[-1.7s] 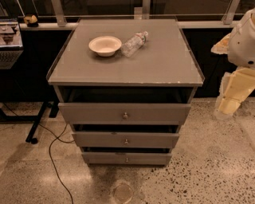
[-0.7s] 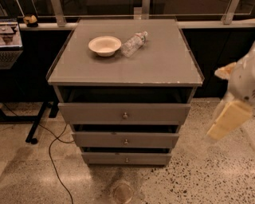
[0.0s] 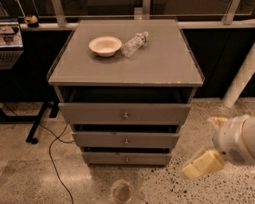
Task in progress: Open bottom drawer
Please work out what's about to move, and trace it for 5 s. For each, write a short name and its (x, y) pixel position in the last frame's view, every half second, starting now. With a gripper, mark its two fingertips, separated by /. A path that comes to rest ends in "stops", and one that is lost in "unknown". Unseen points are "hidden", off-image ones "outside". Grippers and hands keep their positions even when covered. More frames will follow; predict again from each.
robot gripper with yellow fingers: (182, 174)/(209, 119) (161, 185)/(194, 139) (153, 188)/(189, 148) (149, 184)/(186, 150) (137, 173)/(174, 145) (138, 174)/(176, 149) (139, 175)/(178, 153) (143, 175)/(181, 160) (147, 173)/(179, 164) (156, 169)/(168, 165) (161, 168)/(163, 166)

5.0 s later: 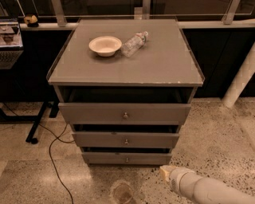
robot gripper with yellow fingers: (161, 168)/(163, 166) (162, 166)/(165, 164) (162, 165)/(164, 163) (160, 164)/(163, 163) (159, 165)/(161, 164) (159, 164)/(161, 162) (158, 162)/(161, 160) (156, 160)/(159, 158) (154, 157)/(156, 156) (153, 156)/(155, 154) (153, 154)/(155, 153)

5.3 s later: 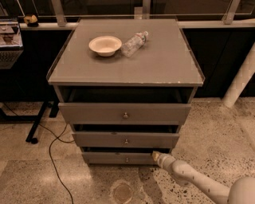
gray drawer with metal knob: (127, 141) (127, 141) (127, 141) (127, 141) (127, 142) (127, 143) (126, 144) (126, 149) (126, 151) (126, 154) (126, 158)
robot gripper with yellow fingers: (153, 153)/(155, 151) (151, 152)/(153, 150) (149, 151)/(151, 149) (149, 152)/(151, 150) (149, 152)/(151, 150) (150, 153)/(152, 151) (151, 154)/(153, 152) (152, 159)/(154, 156) (152, 161)/(154, 158) (152, 163)/(154, 161) (153, 169)/(155, 166)

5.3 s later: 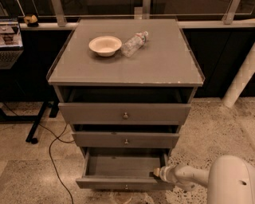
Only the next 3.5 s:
gray drawer with metal knob: (126, 161) (126, 162) (126, 163) (126, 166) (126, 170) (126, 176) (126, 178) (126, 178)
robot gripper with yellow fingers: (154, 173)/(155, 170) (154, 175)/(156, 172) (155, 177)/(157, 174) (153, 180)/(154, 177) (153, 184)/(154, 182) (154, 192)/(156, 190) (157, 194)/(158, 192) (160, 188)/(162, 185)

